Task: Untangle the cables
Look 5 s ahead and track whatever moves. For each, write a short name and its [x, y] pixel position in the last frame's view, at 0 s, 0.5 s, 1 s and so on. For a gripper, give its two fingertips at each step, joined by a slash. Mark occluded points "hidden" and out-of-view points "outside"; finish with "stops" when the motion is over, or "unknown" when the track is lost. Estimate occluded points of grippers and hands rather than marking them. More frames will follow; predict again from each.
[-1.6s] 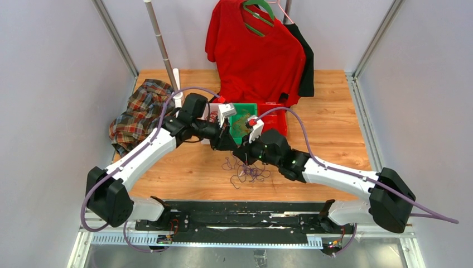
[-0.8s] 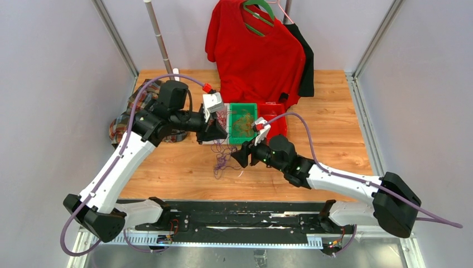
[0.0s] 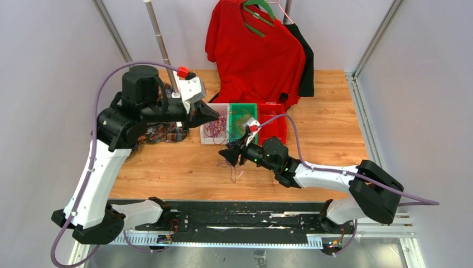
thin purple cable: [219, 132] [203, 110] [168, 70] [161, 61] [195, 86] [217, 112] [221, 117] [221, 118] [237, 100] [274, 67] [281, 63]
thin purple cable: [229, 157] [231, 159] [237, 161] [243, 162] [259, 161] [249, 167] stops
thin purple cable: [232, 164] [234, 164] [240, 167] [248, 170] [263, 165] [272, 173] stops
robot's left gripper: [219, 117]/[219, 117] [198, 88]/[198, 88] [153, 31]/[153, 31] [126, 14]/[126, 14] [201, 65]/[201, 65] [222, 91]/[222, 91] [228, 98]/[228, 98] [228, 98]/[228, 98] [223, 85]/[229, 98] [207, 94]/[221, 118] [199, 108]/[212, 131]
robot's right gripper: [219, 151]/[225, 145] [229, 157]/[229, 156] [247, 166]/[248, 165] [250, 166]/[253, 165] [247, 171]/[257, 159] [246, 154]/[259, 138] [228, 143]/[240, 126] [217, 121]/[229, 105] [231, 95]/[231, 94] [275, 59]/[276, 59] [275, 62]/[276, 61]

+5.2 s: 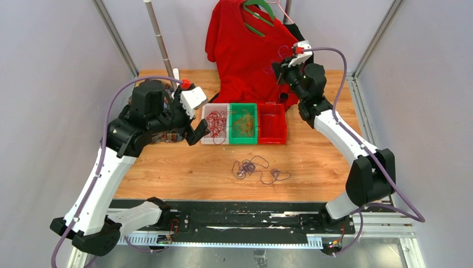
thin purple cable: [279, 64] [275, 98] [272, 121] [271, 121] [271, 121] [271, 121] [271, 121] [271, 121] hidden hidden [271, 121]
thin purple cable: [250, 167] [250, 167] [250, 167] [250, 167] [250, 167] [250, 167] [248, 166] [244, 160] [223, 165] [218, 169] [219, 165]
thin purple cable: [273, 175] [273, 175] [273, 175] [273, 175] [273, 175] [273, 175] [268, 173] [257, 164] [234, 166] [225, 169] [225, 168]
robot's left gripper: [197, 109]/[211, 131] [196, 109]/[210, 130] [196, 107]/[210, 129] [196, 107]/[210, 129] [198, 114]/[210, 136] [199, 136]/[206, 157] [201, 139]/[206, 161] [208, 129]/[211, 155] [219, 135]/[220, 154] [218, 150]/[218, 159] [218, 152]/[218, 152]
robot's right gripper: [273, 63]/[273, 63] [270, 92]/[270, 92] [271, 114]/[271, 114] [263, 111]/[269, 109] [261, 119]/[272, 114] [258, 171]/[268, 165] [260, 173]/[261, 172] [248, 151]/[248, 151] [223, 155]/[224, 154] [221, 155]/[221, 155] [226, 154]/[227, 153]

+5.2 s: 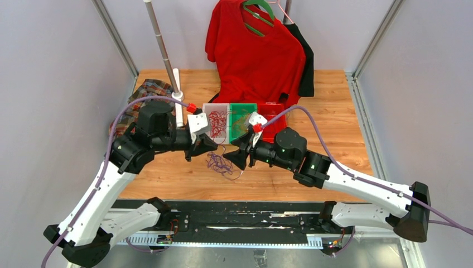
thin purple cable: [219, 162] [215, 152] [214, 160] [216, 167] [216, 164] [210, 157] [214, 152] [220, 151] [221, 157] [246, 135] [275, 105]
thin purple cable: [225, 167] [220, 160] [218, 172] [220, 178] [223, 174] [230, 182] [234, 186] stops
robot's left gripper: [218, 148]/[218, 148] [215, 139]/[215, 139] [214, 141]/[214, 141] [216, 146]/[216, 146] [212, 140]/[212, 140] [201, 129]/[201, 129] [202, 118]/[202, 118] [214, 129]/[214, 129] [213, 132]/[213, 132] [217, 113]/[224, 140] [203, 128]/[209, 155]
robot's right gripper: [223, 155]/[230, 143] [212, 162]/[218, 146] [217, 155]/[223, 136] [198, 154]/[202, 136] [206, 156]/[207, 152] [229, 167]/[230, 165] [234, 161]/[242, 151] [229, 145]/[236, 121] [210, 136]/[210, 134] [252, 104]/[252, 104] [283, 90]/[284, 90]

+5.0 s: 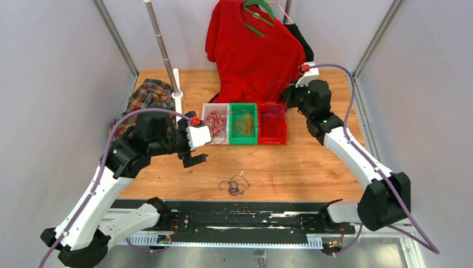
thin purple cable: [275, 105] [274, 112] [272, 119] [271, 124] stops
thin purple cable: [234, 186] [234, 186] [234, 186] [234, 186] [232, 187] [237, 169] [261, 132] [271, 124] stops
robot's left gripper: [203, 128]/[209, 154] [200, 129]/[207, 155] [199, 128]/[206, 154] [189, 122]/[200, 144] [183, 124]/[196, 144] [185, 126]/[196, 146] [185, 126]/[197, 147] [186, 125]/[199, 144] [174, 122]/[192, 130] [172, 128]/[191, 132] [168, 129]/[188, 133]
robot's right gripper: [283, 90]/[283, 90] [282, 97]/[283, 96] [271, 110]/[280, 108] [241, 149]/[251, 139] [231, 185]/[235, 178] [232, 161]/[233, 160] [275, 108]/[275, 107] [274, 108]/[287, 103] [313, 118]/[330, 120] [335, 142]/[352, 149] [321, 137]/[337, 141]

